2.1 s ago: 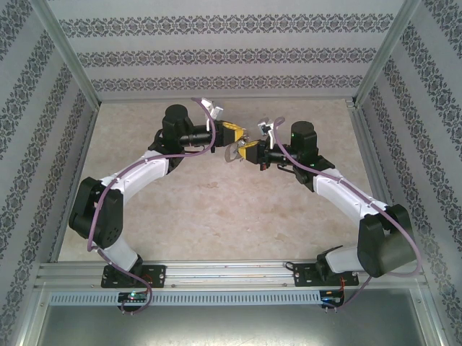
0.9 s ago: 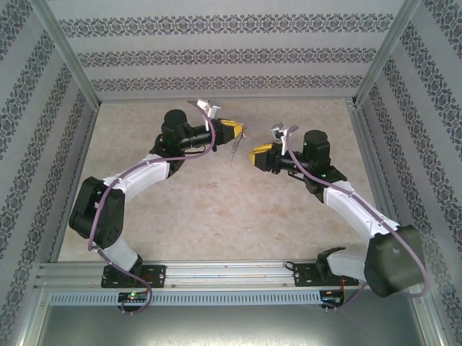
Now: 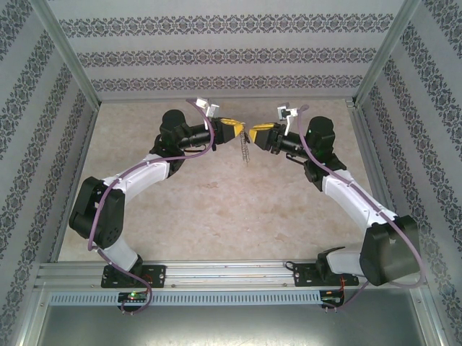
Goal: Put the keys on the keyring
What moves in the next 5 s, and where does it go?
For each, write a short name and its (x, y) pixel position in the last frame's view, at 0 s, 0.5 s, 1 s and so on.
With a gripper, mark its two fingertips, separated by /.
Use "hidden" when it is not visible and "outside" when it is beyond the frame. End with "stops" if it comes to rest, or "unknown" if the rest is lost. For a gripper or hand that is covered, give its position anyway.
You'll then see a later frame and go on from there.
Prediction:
metal keyring holder with rings: (244, 148) (241, 150) (244, 152) (246, 153) (245, 158) (245, 162) (242, 163) (241, 162) (243, 162) stops
key with black tag: (247, 138) (247, 140) (248, 141) (248, 143) (246, 148) (245, 153) (246, 154) (245, 154) (247, 153) (248, 151) (248, 147)
robot's left gripper: (242, 126)/(242, 126) (244, 128)/(244, 128) (245, 130)/(245, 130) (243, 128)/(246, 134) (235, 128)/(241, 140) (237, 133)/(240, 141) (239, 137)/(242, 144) (243, 141)/(244, 147) (244, 143)/(244, 144) (245, 142)/(245, 142) (244, 139)/(244, 139)
robot's right gripper: (250, 132)/(253, 129) (249, 128)/(251, 126) (248, 128)/(248, 127) (249, 131)/(249, 131) (249, 135)/(249, 135) (246, 142)/(247, 142) (245, 142)/(245, 142) (245, 142)/(245, 142) (245, 141)/(245, 141) (246, 140)/(250, 136) (256, 138)/(261, 134)

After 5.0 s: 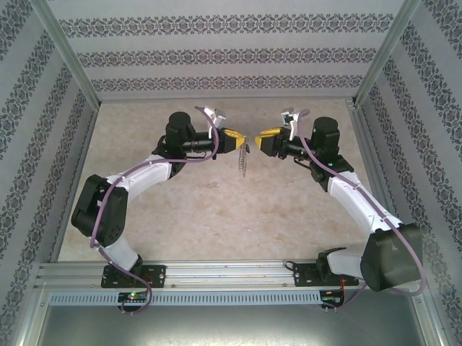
metal keyring holder with rings: (243, 159) (246, 152) (246, 150) (245, 150) (246, 154) (246, 157) (245, 159) (245, 160) (248, 160) stops
robot's left gripper: (244, 139)/(244, 139) (244, 130)/(244, 130) (244, 130)/(244, 130) (245, 131)/(245, 131) (243, 130)/(245, 137) (240, 132)/(241, 140) (246, 136)/(247, 143) (248, 140)/(249, 143) (249, 140)/(249, 140) stops
robot's right gripper: (256, 138)/(261, 134) (250, 134)/(254, 130) (249, 132)/(251, 129) (248, 131)/(248, 131) (249, 135)/(249, 135) (250, 139)/(250, 139) (250, 139)/(250, 139) (250, 140)/(250, 140) (250, 140)/(251, 138) (263, 139)/(270, 133) (260, 159)/(269, 155)

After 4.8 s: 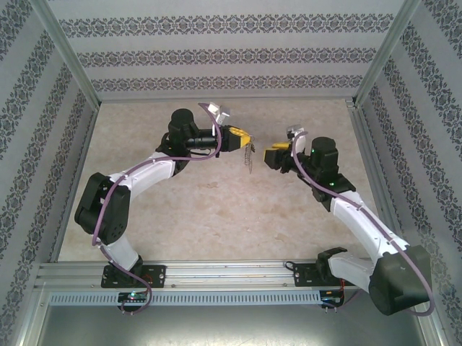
robot's right gripper: (264, 150)/(272, 146) (255, 163)/(265, 159) (251, 159)/(262, 154) (247, 151)/(254, 148) (253, 150)/(253, 149) (251, 155)/(251, 155) (251, 154)/(251, 154) (256, 153)/(256, 152) (256, 150)/(256, 150) (256, 152)/(257, 151) (259, 153)/(259, 153)

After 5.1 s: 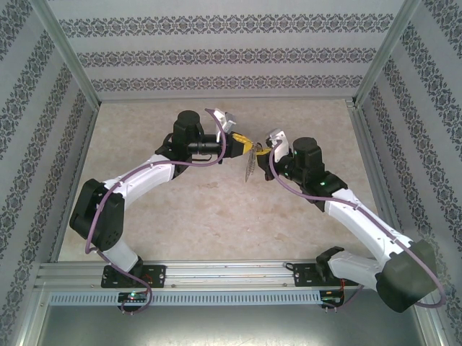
metal keyring holder with rings: (250, 163) (250, 161) (253, 161) (253, 163) (252, 161) (250, 159) (253, 152) (245, 148) (239, 147) (234, 146) (231, 148)
key with black tag: (259, 148) (260, 146) (260, 145) (258, 144) (261, 142) (262, 138) (261, 137) (253, 137) (247, 143) (241, 150) (238, 159)
robot's left gripper: (251, 145)/(251, 145) (251, 145)/(251, 145) (252, 144)/(252, 144) (252, 144)/(252, 144) (253, 143)/(253, 143) (252, 140)/(253, 144) (243, 137)/(250, 150) (209, 125)/(228, 137) (198, 122)/(219, 130) stops
robot's right gripper: (257, 154)/(257, 154) (258, 152)/(258, 152) (258, 151)/(258, 151) (256, 150)/(256, 150) (258, 148)/(259, 148) (259, 145)/(259, 145) (259, 144)/(259, 144) (250, 139)/(250, 139) (232, 117)/(233, 117) (233, 138)/(233, 138) (237, 165)/(237, 165)

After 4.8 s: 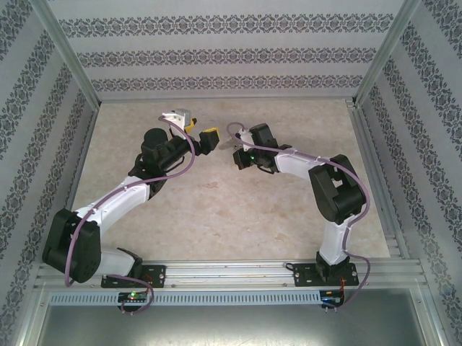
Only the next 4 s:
metal keyring holder with rings: (231, 145) (231, 152) (231, 159) (232, 164) stops
key with black tag: (238, 154) (239, 168) (238, 182) (234, 190) stops
robot's left gripper: (196, 120)/(217, 128) (198, 121)/(218, 129) (198, 121)/(218, 130) (199, 124)/(219, 133) (179, 129)/(203, 135) (134, 147)/(163, 148) (135, 157)/(162, 159) (136, 164)/(162, 165) (136, 156)/(161, 157)
robot's right gripper: (235, 157)/(235, 157) (240, 173)/(241, 173) (239, 184)/(239, 184) (245, 187)/(259, 182) (276, 158)/(300, 157) (304, 147)/(330, 150) (312, 155)/(337, 160) (299, 161)/(323, 162) (298, 156)/(322, 156)

